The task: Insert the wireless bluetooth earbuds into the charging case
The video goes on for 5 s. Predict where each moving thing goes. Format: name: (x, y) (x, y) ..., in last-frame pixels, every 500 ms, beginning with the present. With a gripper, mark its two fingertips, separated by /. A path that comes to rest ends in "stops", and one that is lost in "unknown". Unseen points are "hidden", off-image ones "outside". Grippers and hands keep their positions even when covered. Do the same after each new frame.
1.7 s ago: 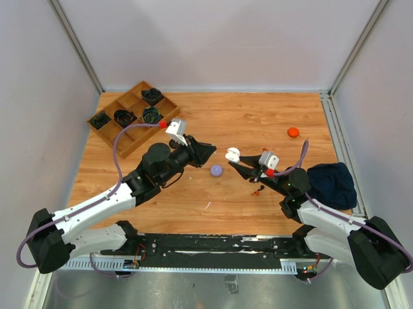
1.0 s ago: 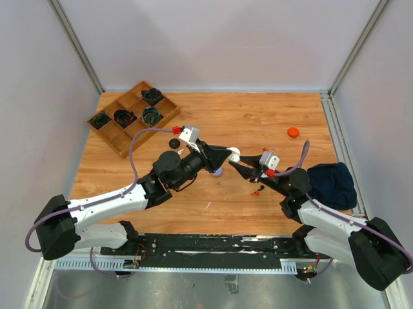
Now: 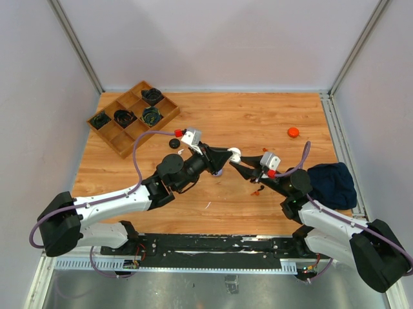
robot's left gripper: (229, 150)/(232, 152) (230, 153)/(233, 155) (222, 153)/(233, 157) (200, 149)/(216, 151) (185, 145)/(201, 144) (181, 144)/(196, 142) (182, 147)/(196, 146) (181, 155)/(194, 154) (175, 154)/(189, 154) (173, 152)/(183, 152) (174, 154)/(181, 154)

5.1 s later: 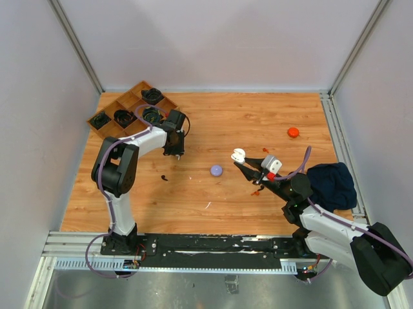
white charging case: (238, 156) (238, 156) (238, 155) (238, 156) (236, 154) (235, 152) (235, 150) stops
robot's left gripper: (174, 154)/(180, 154) (175, 154)/(179, 154) (178, 160)/(181, 160) (188, 156)/(192, 156) (204, 146)/(207, 146) (216, 141)/(219, 142) (227, 141)/(230, 143) (233, 142)/(236, 143) (232, 143)/(236, 145) (230, 145)/(235, 148) (230, 147)/(238, 152)
robot's right gripper: (235, 161)/(238, 157) (235, 161)/(238, 156) (235, 161)/(238, 156) (234, 162)/(237, 157) (233, 161)/(236, 156) (231, 157)/(234, 152) (230, 154)/(233, 150) stops

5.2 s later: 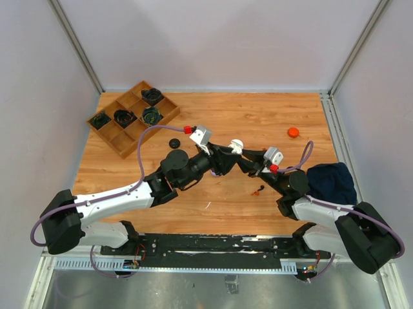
white charging case: (236, 147) (237, 146) (237, 146) (237, 146) (237, 146) (237, 146) (236, 148) (229, 151) (224, 153) (223, 154) (222, 157)
robot's left gripper: (233, 150)/(241, 155) (237, 155)/(245, 161) (234, 153)/(245, 160) (230, 148)/(242, 154) (234, 149)/(245, 156) (239, 151)/(249, 158) (219, 137)/(230, 142) (214, 141)/(223, 147) (221, 147)/(227, 153) stops
robot's right gripper: (231, 152)/(234, 148) (232, 152)/(235, 147) (232, 151)/(236, 147) (232, 151)/(236, 147) (232, 151)/(236, 147) (232, 151)/(236, 147) (230, 154)/(234, 149) (223, 157)/(225, 152) (218, 160)/(220, 155) stops

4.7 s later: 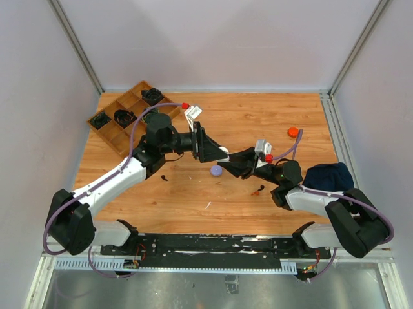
white charging case: (223, 154) (221, 160) (225, 161) (228, 163) (227, 167) (227, 172) stops
robot's left gripper: (222, 149)/(227, 155) (218, 145)/(223, 151) (181, 139)/(199, 142) (154, 139)/(176, 141) (148, 138)/(169, 140) (147, 139)/(169, 139) (146, 138)/(168, 139) (144, 137)/(166, 137) stops
robot's right gripper: (218, 161)/(220, 156) (219, 164)/(220, 159) (223, 164)/(225, 161) (226, 170)/(230, 169) (226, 175)/(229, 175) (224, 176)/(230, 177) (229, 176)/(243, 175) (252, 144)/(271, 143) (280, 127)/(300, 126) (288, 130)/(304, 131) (288, 133)/(300, 134)

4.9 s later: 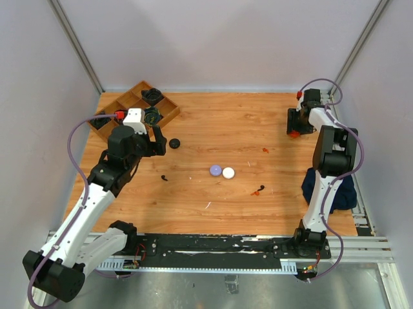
orange charging case: (294, 133) hidden hidden (239, 128) (225, 140) (213, 148) hidden hidden hidden (199, 150) (198, 149)
robot's left gripper: (143, 138)/(165, 138) (145, 139)/(167, 139) (157, 139)/(177, 143) (172, 145)/(189, 148) (187, 152)/(199, 152) (199, 150)/(207, 151) (206, 153)/(211, 153) (209, 155)/(210, 155) (202, 155)/(203, 156) (198, 152)/(199, 153) (198, 150)/(198, 153)
robot's right gripper: (288, 133)/(301, 134) (288, 134)/(299, 134) (273, 122)/(283, 118) (243, 131)/(248, 121) (225, 148)/(225, 134) (213, 158)/(209, 145) (211, 159)/(207, 146) (211, 160)/(207, 147) (208, 158)/(206, 139) (209, 150)/(213, 138) (203, 145)/(205, 137)

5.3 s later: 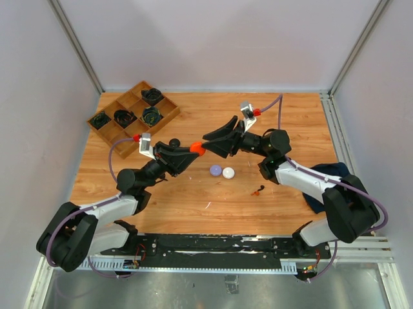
orange charging case: (197, 149) (199, 151) (201, 153) (203, 156) (205, 162) (208, 168) stops
robot's left gripper: (197, 150)/(198, 152) (198, 149)/(199, 151) (199, 150)/(200, 152) (201, 153)/(203, 161) (205, 160)/(207, 171) (209, 163)/(209, 172) (209, 164)/(210, 174) (209, 164)/(210, 172) (209, 164)/(210, 170) stops
robot's right gripper: (202, 144)/(203, 137) (200, 147)/(201, 141) (200, 147)/(200, 144) (203, 154)/(203, 150) (208, 160)/(208, 155) (206, 169)/(206, 164) (205, 168)/(205, 162) (205, 164)/(206, 159) (204, 165)/(204, 159) (204, 165)/(204, 160) (206, 171)/(206, 159)

